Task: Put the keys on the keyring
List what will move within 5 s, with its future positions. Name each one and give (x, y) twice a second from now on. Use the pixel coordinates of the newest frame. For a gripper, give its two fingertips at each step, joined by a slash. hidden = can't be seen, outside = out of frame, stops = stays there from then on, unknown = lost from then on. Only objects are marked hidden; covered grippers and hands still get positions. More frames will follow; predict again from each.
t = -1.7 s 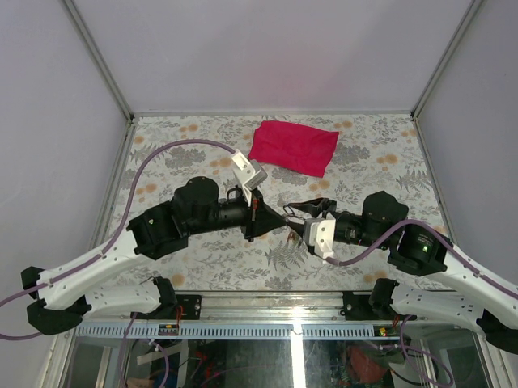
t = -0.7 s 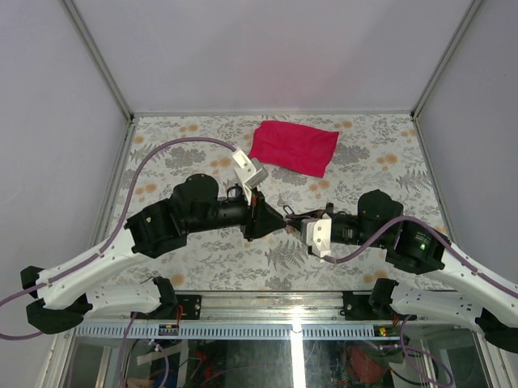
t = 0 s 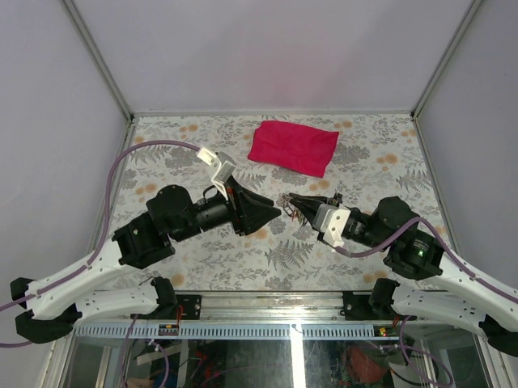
keyring with colored tagged keys: (292, 207) (291, 206) (292, 210) (292, 212) (292, 215) (297, 217) (308, 219) (330, 228) (331, 229) (329, 231) (326, 233)
robot's left gripper: (276, 204)/(282, 210) (278, 200)/(283, 205) (282, 202)/(283, 202) (285, 203)/(285, 203) (285, 204)/(285, 204) (276, 199)/(279, 202) (269, 202)/(279, 208) (277, 214)/(289, 218) (279, 191)/(288, 195) (287, 193)/(293, 200) (282, 194)/(288, 201)
robot's right gripper: (288, 195)/(288, 195) (287, 195)/(287, 195) (286, 198)/(287, 195) (284, 203)/(287, 194) (284, 201)/(284, 201) (285, 202)/(285, 202) (307, 207)/(307, 207) (328, 212)/(328, 212) (327, 216)/(327, 216) (325, 217)/(325, 217) (321, 219)/(321, 219)

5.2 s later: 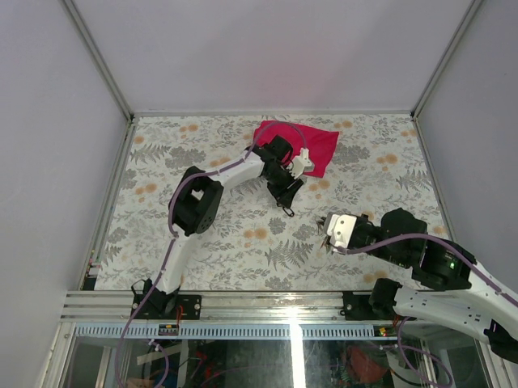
keyring with colored tagged keys: (325, 234) (324, 233) (324, 233) (323, 233) (323, 231) (322, 223) (304, 219) (290, 213) (285, 211) (289, 208) (293, 206)
key with black tag: (287, 209) (287, 209) (286, 209) (285, 209) (282, 199) (276, 180) (277, 177) (282, 181) (286, 187) hidden hidden
robot's left gripper: (282, 197)/(287, 204) (283, 198)/(288, 205) (280, 198)/(284, 204) (280, 202)/(281, 203) (280, 193)/(280, 193) (274, 171)/(274, 171) (281, 169)/(281, 169) (281, 173)/(281, 173) (284, 176)/(284, 176) stops
robot's right gripper: (320, 219)/(320, 219) (320, 219)/(320, 219) (319, 219)/(319, 219) (319, 220)/(319, 220) (319, 219)/(319, 219) (320, 210)/(320, 210) (299, 208)/(299, 208) (286, 201)/(286, 201) (285, 192)/(285, 192) (286, 187)/(286, 187) (287, 185)/(287, 185)

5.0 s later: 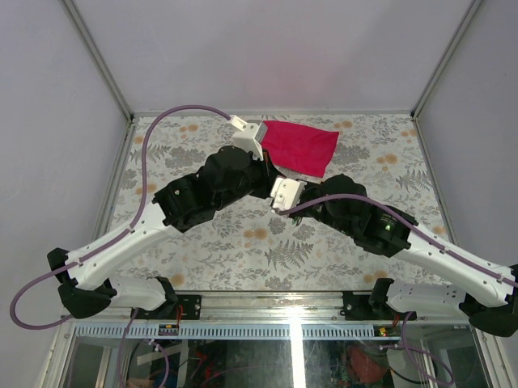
keyring with colored tagged keys: (293, 206) (294, 205) (296, 206) (297, 209) (299, 212) (289, 211) (284, 208) (282, 205) (280, 204) (281, 203) (285, 208)
robot's left gripper: (285, 177)/(285, 177) (285, 177)/(285, 177) (284, 176)/(284, 176) (279, 176)/(279, 176) (274, 177)/(274, 177) stops
robot's right gripper: (287, 185)/(287, 185) (288, 184)/(288, 184) (290, 186)/(290, 186) (292, 194)/(292, 194) (293, 197)/(293, 197) (281, 195)/(281, 195) (277, 194)/(277, 194) (275, 189)/(275, 189) (274, 187)/(274, 187) (277, 184)/(277, 184) (281, 186)/(281, 186)

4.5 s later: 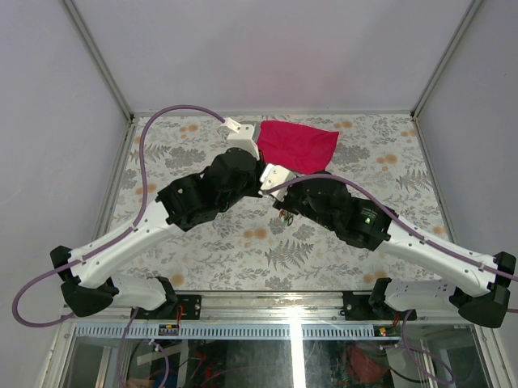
keyring with colored tagged keys: (281, 203) (285, 208) (290, 213) (289, 221) (289, 234) (290, 243) (290, 247) (292, 247) (294, 249) (295, 251) (296, 245)
key with black tag: hidden hidden (269, 189) (274, 193) (277, 210) (278, 229) (279, 238) (280, 242) (281, 246) (282, 250) (283, 245)
robot's left gripper: (273, 176)/(273, 176) (273, 176)/(273, 176) (267, 178)/(267, 178) (269, 183)/(269, 183) (276, 202)/(276, 202) (282, 220)/(282, 221) (280, 231)/(280, 231) (282, 236)/(282, 237) (282, 240)/(282, 241) (281, 246)/(281, 246) (278, 240)/(278, 241)
robot's right gripper: (277, 184)/(277, 184) (281, 187)/(281, 187) (287, 191)/(287, 191) (282, 203)/(282, 203) (285, 226)/(285, 226) (281, 229)/(281, 229) (282, 239)/(282, 239) (283, 239)/(283, 239) (284, 241)/(284, 241) stops

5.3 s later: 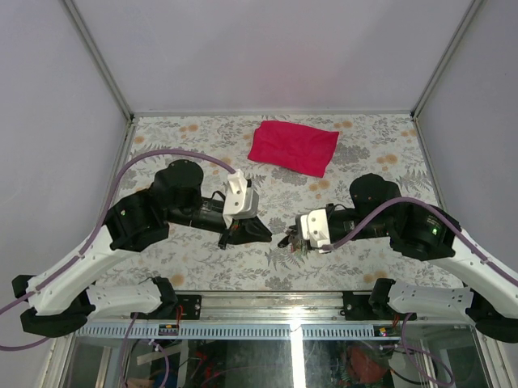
keyring with colored tagged keys: (296, 242) (293, 223) (291, 212) (291, 210) (290, 213) (287, 223) (284, 231) (285, 243) (282, 256) (283, 253) (285, 249)
key with black tag: (284, 242) (282, 224) (280, 211) (282, 210) (282, 222) (280, 248) (282, 256) (286, 260) (280, 276) (280, 274) (281, 270)
robot's left gripper: (273, 237)/(273, 239) (276, 208)/(279, 223) (274, 188)/(283, 200) (283, 192)/(288, 199) (287, 196)/(287, 196) (284, 199)/(284, 200) (281, 215)/(281, 215) (278, 236)/(278, 236) (278, 244)/(278, 244) stops
robot's right gripper: (290, 229)/(290, 229) (289, 214)/(289, 214) (287, 198)/(287, 198) (287, 197)/(287, 197) (287, 198)/(287, 196) (299, 212)/(302, 196) (303, 220)/(310, 204) (294, 229)/(299, 213) (288, 243)/(289, 229) (282, 246)/(282, 232) (281, 239)/(281, 239)

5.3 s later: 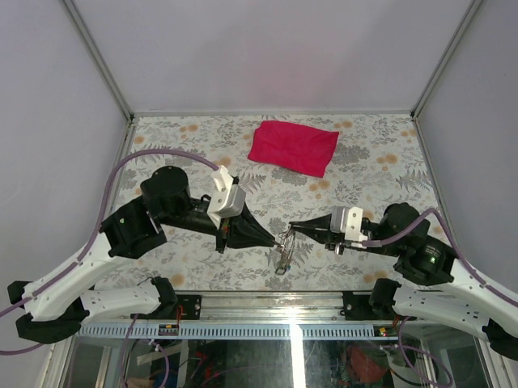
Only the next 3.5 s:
keyring with colored tagged keys: (287, 247) (301, 225) (306, 211) (304, 219) (301, 244) (299, 242) (300, 234) (301, 226)
key with black tag: (281, 268) (296, 244) (297, 232) (291, 237) (279, 257) (278, 245) (278, 238) (278, 230)
robot's left gripper: (276, 243)/(276, 243) (267, 229)/(266, 244) (261, 201)/(269, 222) (239, 180)/(265, 199) (232, 186)/(259, 202) (226, 192)/(253, 207) (212, 192)/(241, 198) (202, 191)/(233, 190)
robot's right gripper: (289, 224)/(289, 224) (307, 198)/(307, 198) (321, 184)/(321, 184) (317, 210)/(317, 210) (312, 235)/(312, 235) (309, 220)/(309, 220) (301, 204)/(313, 199) (322, 188)/(352, 179)

